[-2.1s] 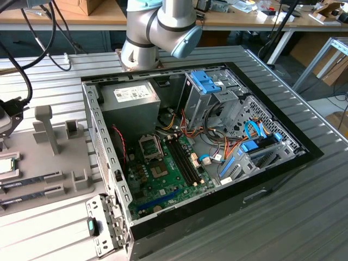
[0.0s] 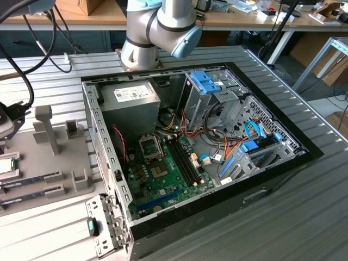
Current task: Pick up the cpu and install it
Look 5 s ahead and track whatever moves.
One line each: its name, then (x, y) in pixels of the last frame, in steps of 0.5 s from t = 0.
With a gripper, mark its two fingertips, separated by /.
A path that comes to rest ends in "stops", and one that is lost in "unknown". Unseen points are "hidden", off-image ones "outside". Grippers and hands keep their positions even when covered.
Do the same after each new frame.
gripper: (1, 151)/(1, 151) (1, 151)/(1, 151) (2, 152)/(1, 152) (2, 152)/(2, 152) (2, 153)/(2, 153) (3, 154)/(3, 154) (3, 154)/(3, 154) (4, 155)/(4, 155) (4, 155)/(4, 155) stops

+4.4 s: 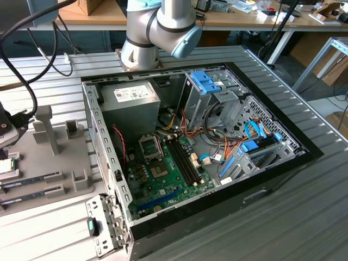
gripper: (5, 156)/(4, 156) (6, 157)/(5, 157) (6, 158)/(6, 158) (7, 157)/(6, 157) (7, 157)/(6, 157) (7, 157)/(6, 157) (7, 157)/(6, 157) (15, 156)/outside (21, 153)/outside (21, 154)/outside (18, 154)/outside

